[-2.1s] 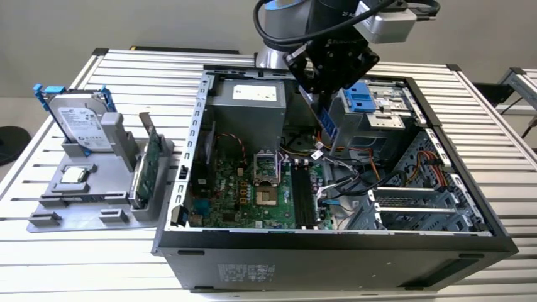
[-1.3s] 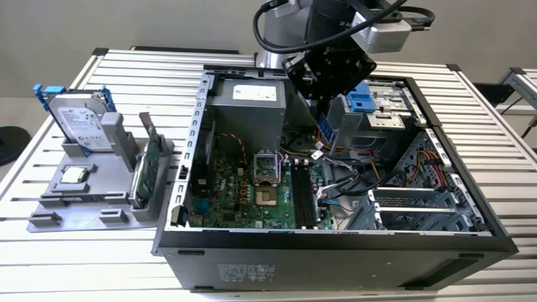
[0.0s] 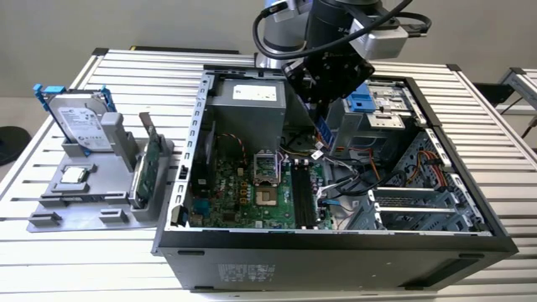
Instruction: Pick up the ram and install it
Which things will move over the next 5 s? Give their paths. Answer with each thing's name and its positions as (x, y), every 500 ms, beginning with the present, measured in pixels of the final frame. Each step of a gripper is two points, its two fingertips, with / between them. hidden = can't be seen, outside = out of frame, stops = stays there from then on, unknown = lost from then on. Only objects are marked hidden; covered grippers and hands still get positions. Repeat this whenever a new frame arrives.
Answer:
blue RAM stick: (315, 117) (315, 117) (315, 118) (315, 119) (315, 121) (315, 123) (314, 124) (315, 125) stops

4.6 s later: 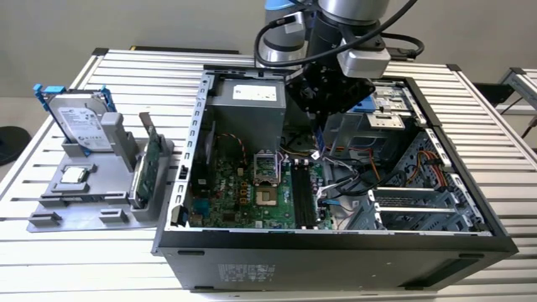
blue RAM stick: (317, 128) (317, 129) (317, 130) (317, 131) (317, 132) (318, 133) (319, 134) (319, 136) (319, 139) (319, 142) (319, 144)
gripper: (316, 128)/(316, 128) (317, 129)/(317, 129) (316, 129)/(316, 129) (316, 130)/(316, 130) (316, 132)/(316, 132) (316, 133)/(316, 133) (317, 134)/(317, 134) (318, 136)/(318, 136) (317, 139)/(317, 139) (317, 142)/(317, 142) (317, 144)/(317, 144)

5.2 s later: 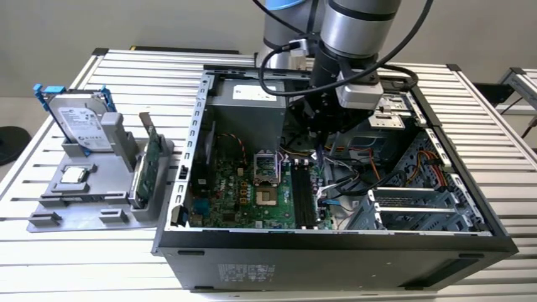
blue RAM stick: (319, 144) (319, 147) (320, 151) (320, 154) (320, 157) (321, 160) (320, 163) (319, 166) (318, 169) (317, 172) (316, 176)
gripper: (317, 145)/(317, 145) (318, 148)/(318, 148) (319, 151)/(319, 151) (319, 154)/(319, 154) (320, 159)/(320, 159) (319, 162)/(319, 162) (318, 165)/(318, 165) (318, 168)/(318, 168) (317, 171)/(317, 171) (316, 173)/(316, 173) (316, 176)/(316, 176)

